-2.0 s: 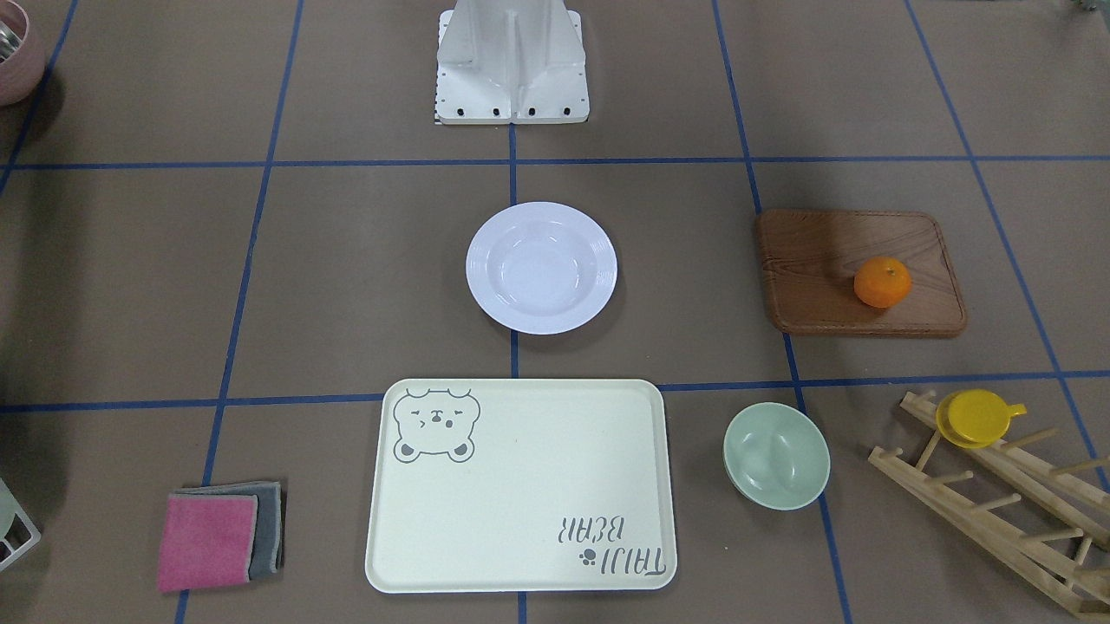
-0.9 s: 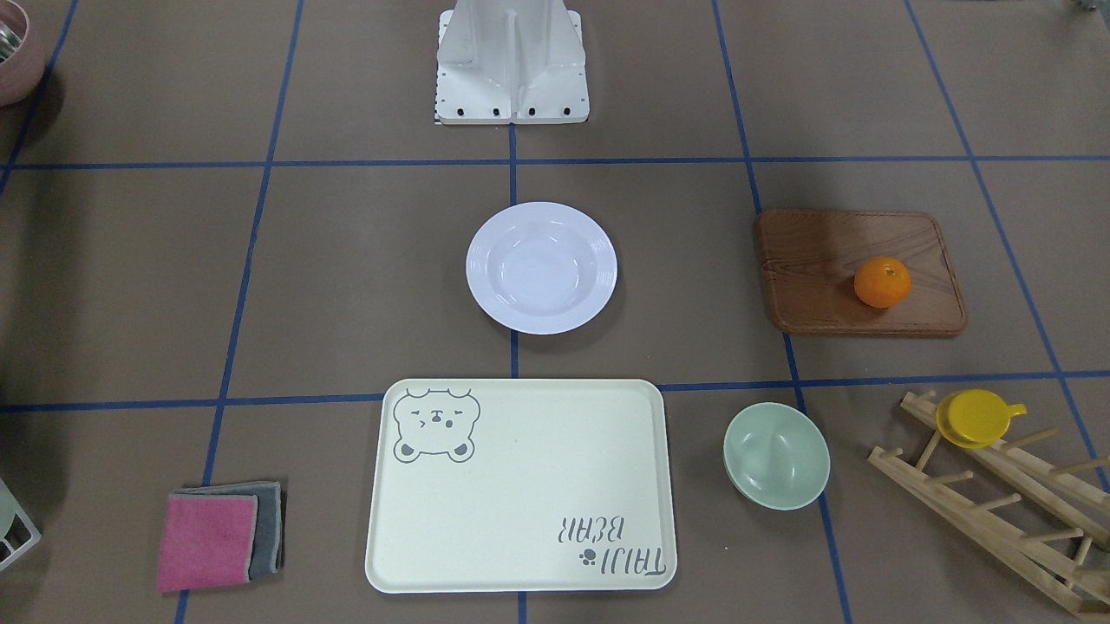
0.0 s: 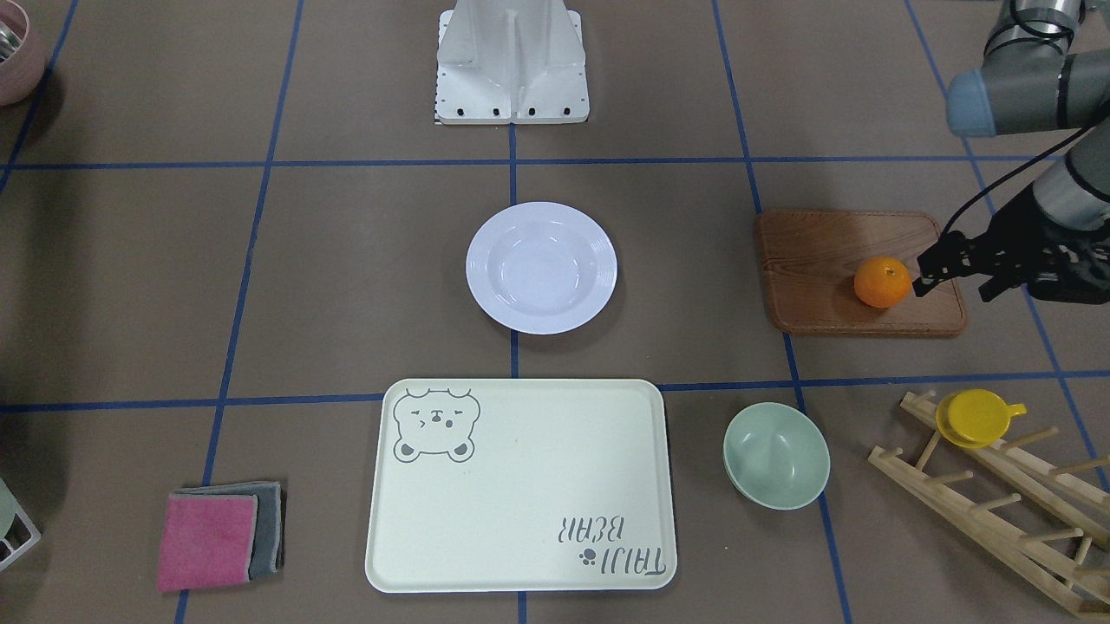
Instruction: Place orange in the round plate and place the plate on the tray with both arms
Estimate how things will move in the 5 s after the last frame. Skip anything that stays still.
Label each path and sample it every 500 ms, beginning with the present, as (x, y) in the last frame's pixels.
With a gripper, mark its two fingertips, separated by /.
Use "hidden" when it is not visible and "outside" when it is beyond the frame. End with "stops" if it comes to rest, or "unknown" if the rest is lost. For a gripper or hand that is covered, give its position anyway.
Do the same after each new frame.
orange: (883, 283) (883, 283) (883, 283) (883, 283) (884, 283) (884, 283) (885, 283) (882, 285) (830, 289) (767, 286) (683, 273)
robot's left gripper: (983, 297)/(921, 292) (915, 302)/(854, 296) (934, 293)/(872, 284) (943, 287)/(882, 278) (931, 288)/(871, 280) (931, 287)/(871, 280) (919, 288)/(862, 281) (910, 289)/(865, 284) (875, 288)/(830, 280) (788, 299)/(738, 292) (676, 280)/(627, 271)
robot's right gripper: outside outside outside (30, 230)/outside (34, 226)/outside (35, 225)/outside (36, 223)/outside (36, 223)/outside (37, 223)/outside (42, 223)/outside (53, 223)/outside

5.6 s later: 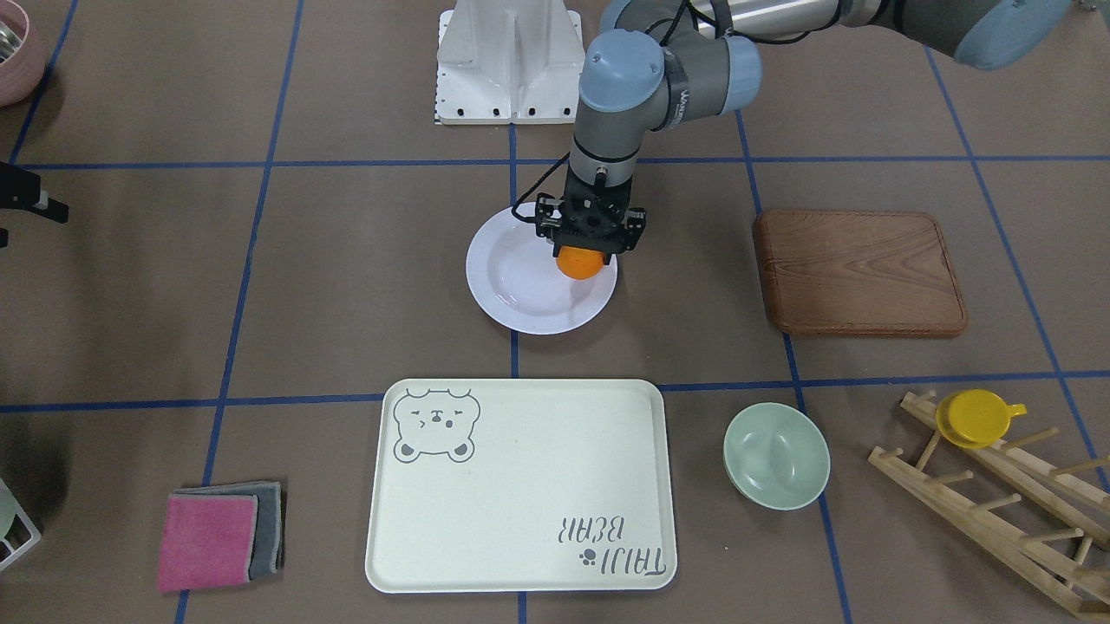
orange: (581, 257) (561, 247) (553, 249) (550, 251) (550, 251) (550, 251) (550, 251) (550, 251) (550, 251) (551, 251) (559, 254)
robot's left gripper: (604, 263)/(559, 256) (583, 253)/(538, 247) (587, 249)/(530, 240) (615, 267)/(555, 254) (723, 314)/(659, 296) (824, 333)/(756, 314) (922, 338)/(852, 318) (976, 338)/(906, 316) (989, 338)/(920, 315) stops
robot's right gripper: (64, 222)/(9, 246) (124, 224)/(69, 251) (191, 248)/(140, 279) (252, 269)/(200, 301) (319, 272)/(267, 305) (374, 293)/(321, 324) (440, 301)/(389, 325) (485, 280)/(437, 298) (508, 264)/(461, 281) (519, 256)/(477, 272) (510, 264)/(499, 268)

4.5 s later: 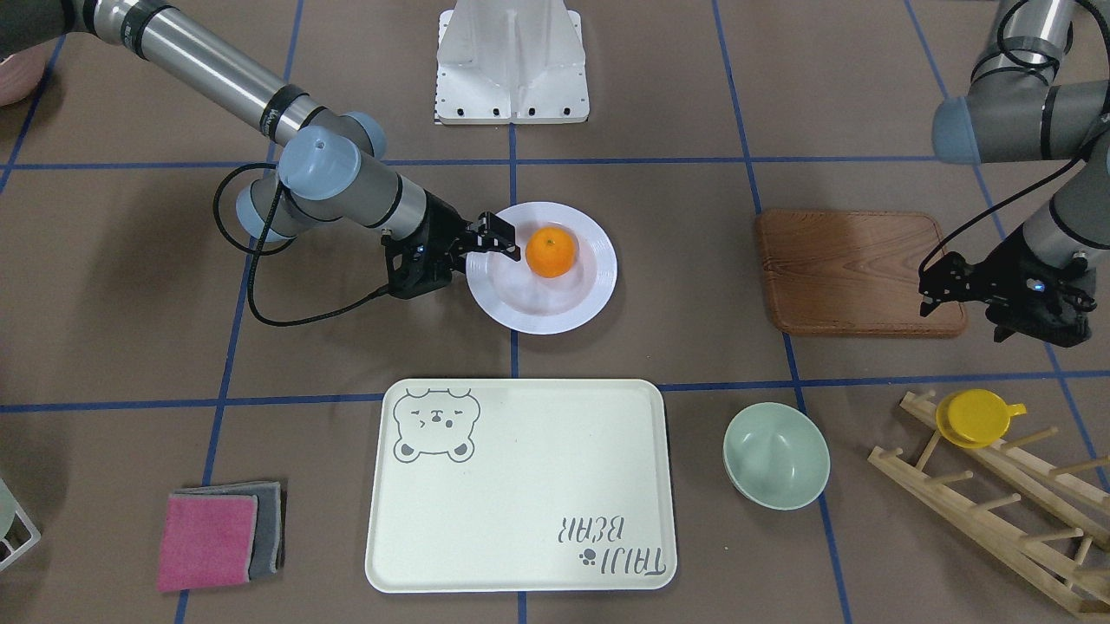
orange: (550, 251) (559, 253) (564, 266) (569, 278) (576, 306) (577, 367) (553, 413) (550, 448) (556, 471) stops
white round plate: (541, 267) (549, 269) (552, 281) (556, 294) (560, 312) (555, 351) (531, 397) (529, 433) (533, 458) (529, 461) (525, 463)
robot's right gripper: (519, 256)/(476, 272) (511, 263)/(497, 269) (510, 266)/(499, 270) (508, 290)/(498, 292) (513, 321)/(508, 321) (524, 328)/(520, 328) (496, 372)/(493, 372) (469, 426)/(465, 425) (489, 442)/(485, 441) (491, 445)/(482, 442) (461, 423)/(416, 415)

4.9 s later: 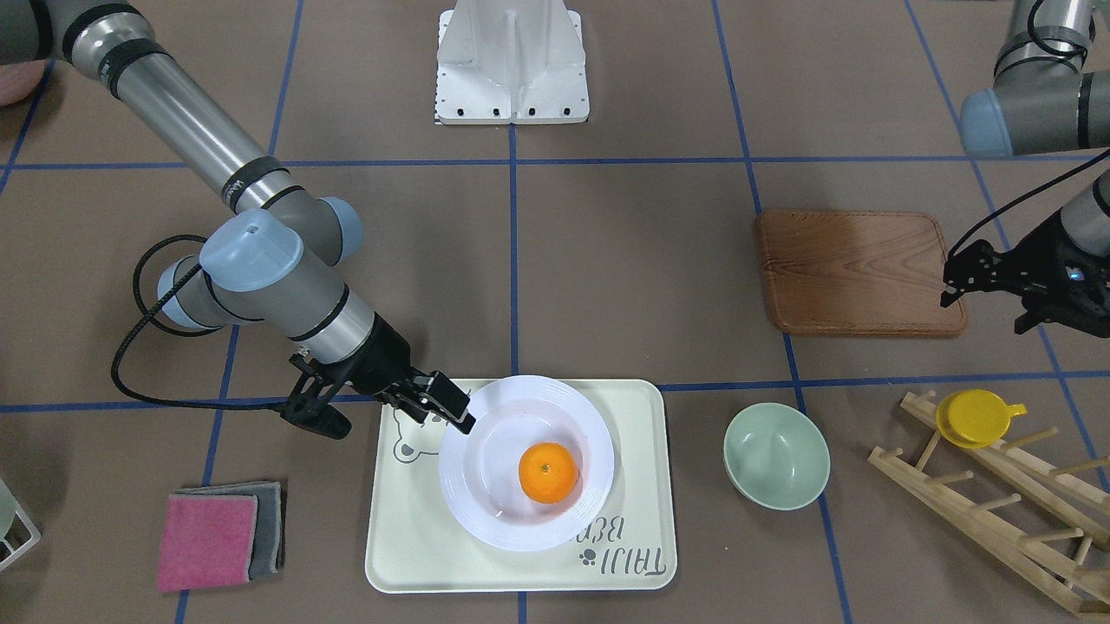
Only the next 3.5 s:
robot's left gripper: (1014, 328)/(945, 303) (1015, 328)/(946, 303) (1013, 327)/(945, 301) (1067, 320)/(994, 299) outside/(1051, 291) outside/(1058, 287) outside/(1058, 284) outside/(1071, 281)
robot's right gripper: (475, 432)/(433, 423) (387, 398)/(343, 393) (206, 353)/(163, 357) (91, 312)/(42, 320) (24, 277)/outside outside outside outside

